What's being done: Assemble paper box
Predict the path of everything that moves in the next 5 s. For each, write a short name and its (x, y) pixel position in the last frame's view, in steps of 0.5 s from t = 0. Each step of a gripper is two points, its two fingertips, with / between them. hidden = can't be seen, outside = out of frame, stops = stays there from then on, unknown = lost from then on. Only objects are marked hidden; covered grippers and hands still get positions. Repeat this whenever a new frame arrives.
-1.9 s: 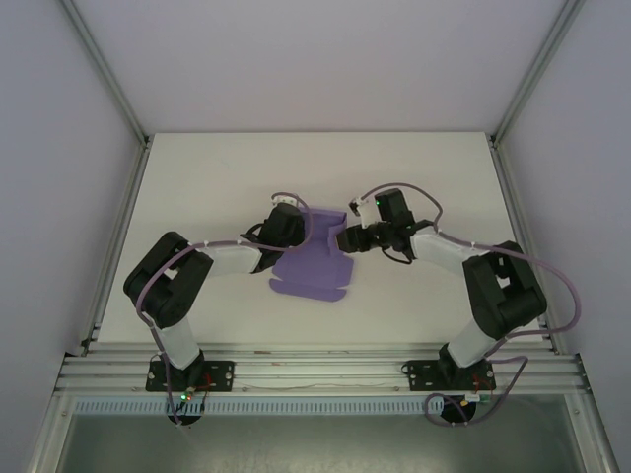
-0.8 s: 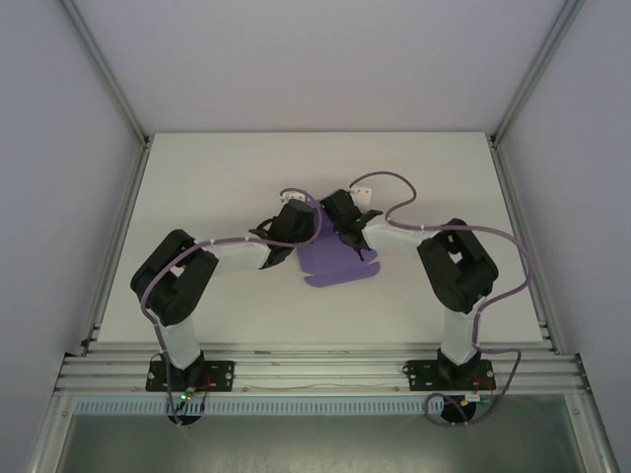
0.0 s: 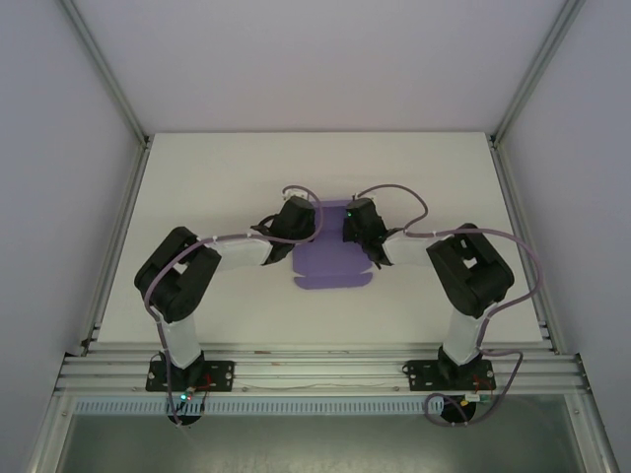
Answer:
left gripper: (310, 233)/(304, 233) (323, 229)/(321, 237) (309, 232)/(308, 239) (302, 234)/(301, 240) (305, 234)/(304, 240) (303, 233)/(302, 239) (308, 227)/(307, 234) (313, 224)/(309, 231) (315, 229)/(309, 231) (312, 235)/(305, 235) (321, 232)/(318, 239)

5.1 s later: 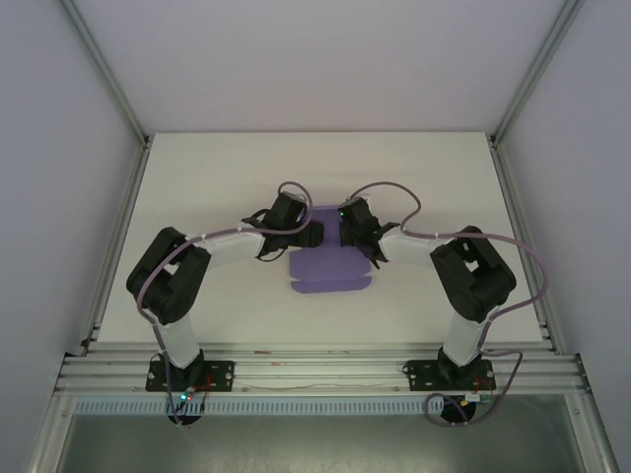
left gripper: (323, 231)/(321, 239) (312, 227)/(311, 236) (307, 234)/(303, 239) (305, 235)/(298, 235) (307, 233)/(301, 235) (309, 228)/(304, 234) (312, 225)/(307, 232) (318, 224)/(314, 232) (323, 222)/(321, 232) (311, 220)/(311, 229) (300, 223)/(300, 231)

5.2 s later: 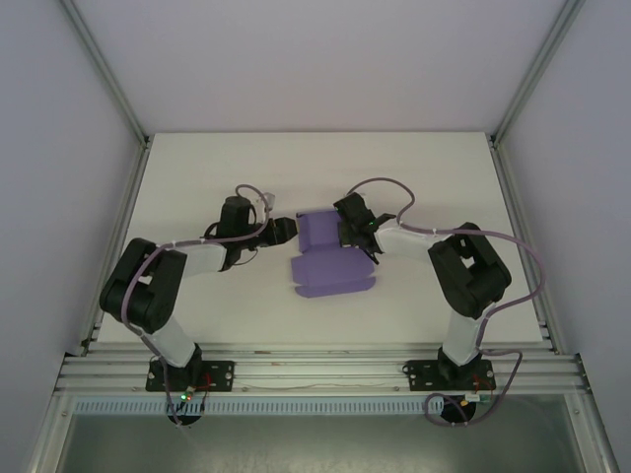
purple paper box: (329, 253) (328, 249) (326, 244) (323, 242) (318, 242) (320, 245) (325, 252) (326, 251) (323, 246) stops
left gripper: (297, 226)/(297, 233) (299, 224)/(299, 230) (301, 222)/(301, 228) (306, 224)/(303, 228) (310, 234)/(303, 233) (311, 232)/(305, 235) (309, 228)/(307, 237) (304, 227)/(302, 235) (302, 234)/(297, 238) (310, 232)/(303, 232) (307, 232)/(300, 232)

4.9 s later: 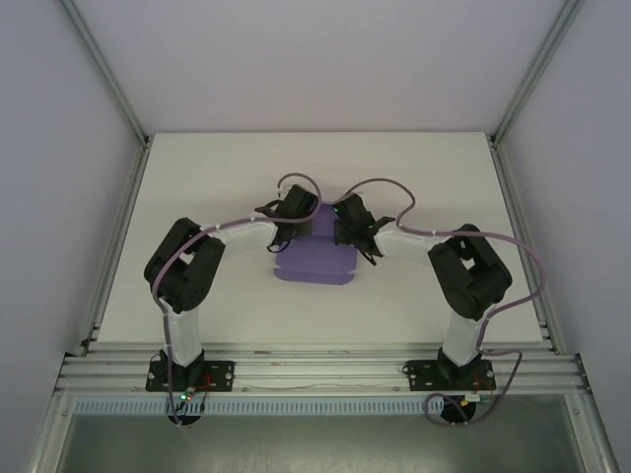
purple paper box: (318, 244) (321, 246) (328, 249) (340, 250) (354, 247) (343, 239) (342, 238) (342, 237) (336, 236) (330, 236) (325, 236)
left gripper: (307, 232)/(300, 232) (309, 232)/(303, 235) (299, 220)/(297, 226) (284, 217)/(283, 225) (265, 225)/(264, 232) (262, 225)/(261, 232) (264, 225)/(263, 232) (271, 223)/(271, 230) (274, 222)/(274, 229) (279, 218)/(278, 225) (284, 214)/(281, 220)
right gripper: (336, 238)/(342, 238) (339, 241)/(345, 241) (343, 239)/(349, 238) (344, 236)/(350, 235) (336, 233)/(343, 233) (317, 237)/(324, 237) (321, 229)/(327, 231) (345, 252)/(348, 259) (357, 255)/(358, 264) (356, 246)/(358, 254) (353, 234)/(357, 241)

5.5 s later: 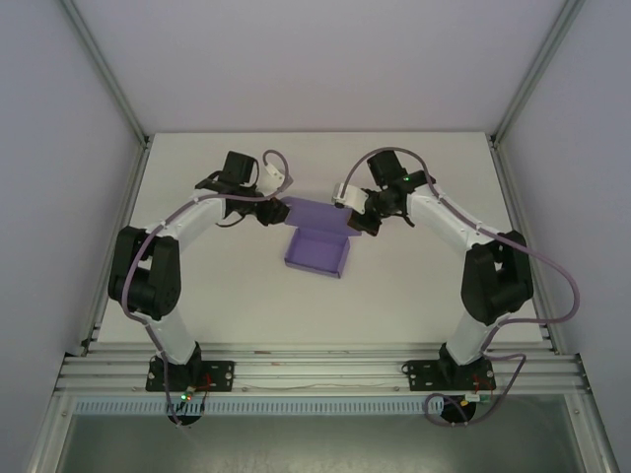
purple paper box: (319, 236) (321, 223) (323, 213) (322, 212) (321, 216) (320, 224) (317, 232) (318, 236) (317, 238) (314, 242) (311, 243)
left gripper: (289, 209)/(285, 216) (289, 208)/(285, 215) (297, 209)/(294, 217) (301, 212)/(299, 220) (303, 219)/(301, 227) (303, 206)/(302, 214) (301, 201)/(300, 209) (300, 217)/(299, 225) (296, 224)/(294, 232) (292, 225)/(290, 232) (291, 224)/(289, 230)
right gripper: (350, 222)/(355, 228) (347, 207)/(352, 213) (338, 203)/(344, 210) (334, 211)/(340, 215) (334, 222)/(340, 225) (334, 230)/(340, 233) (332, 241)/(338, 244) (334, 250)/(339, 256) (335, 248)/(343, 258) (331, 239)/(347, 252) (327, 231)/(347, 246)

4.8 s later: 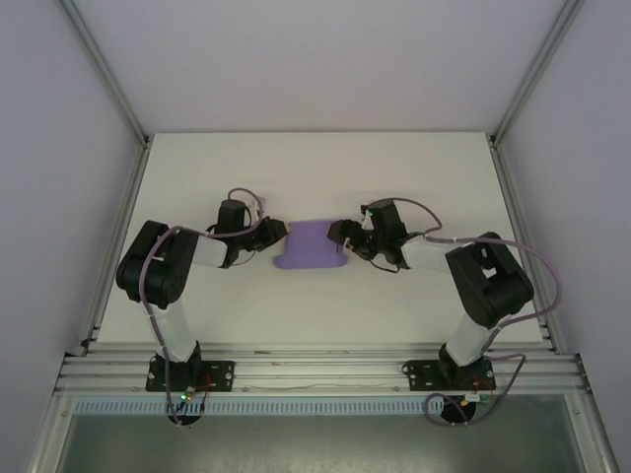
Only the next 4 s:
purple paper box: (312, 244) (311, 238) (325, 226) (328, 228) (328, 229) (327, 234) (328, 243) stops
left gripper: (290, 226)/(288, 232) (296, 218)/(293, 224) (296, 216)/(314, 237) (299, 209)/(312, 256) (306, 215)/(312, 248) (309, 224)/(311, 249) (310, 237)/(308, 257) stops
right gripper: (328, 234)/(349, 248) (326, 226)/(345, 240) (346, 211)/(359, 235) (345, 209)/(356, 235) (344, 207)/(355, 238) (355, 199)/(367, 232) (380, 198)/(382, 207) (354, 238)/(360, 246) (356, 224)/(362, 232)

